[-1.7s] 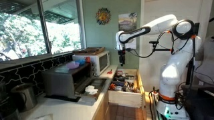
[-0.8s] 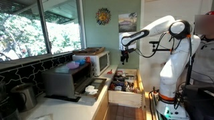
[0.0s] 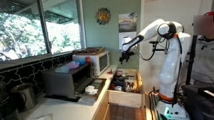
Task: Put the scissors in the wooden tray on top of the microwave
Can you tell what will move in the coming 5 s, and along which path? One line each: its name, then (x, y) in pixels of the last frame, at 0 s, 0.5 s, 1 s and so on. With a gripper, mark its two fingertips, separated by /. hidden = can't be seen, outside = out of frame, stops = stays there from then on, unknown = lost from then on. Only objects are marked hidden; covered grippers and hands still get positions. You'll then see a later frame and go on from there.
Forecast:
gripper: (127, 62)/(122, 64) (121, 62)/(116, 63) (119, 63)/(114, 63) (113, 69)/(108, 67) (113, 72)/(108, 70) (114, 73)/(110, 71) (114, 72)/(112, 71) stops

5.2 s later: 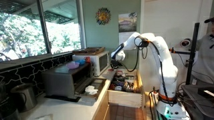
red-handled scissors: (111, 69) (112, 60) (112, 51) (110, 46) (108, 44) (105, 41) (106, 44) (107, 47) (104, 47) (99, 49) (98, 50)
gripper: (113, 71)/(113, 70) (115, 61)/(114, 61) (115, 53)/(115, 53) (111, 40)/(111, 40) (110, 41)/(110, 41) (104, 41)/(104, 41) (107, 46)/(107, 46) (109, 50)/(109, 49) (106, 48)/(105, 48) (100, 49)/(100, 48) (101, 49)/(98, 46)

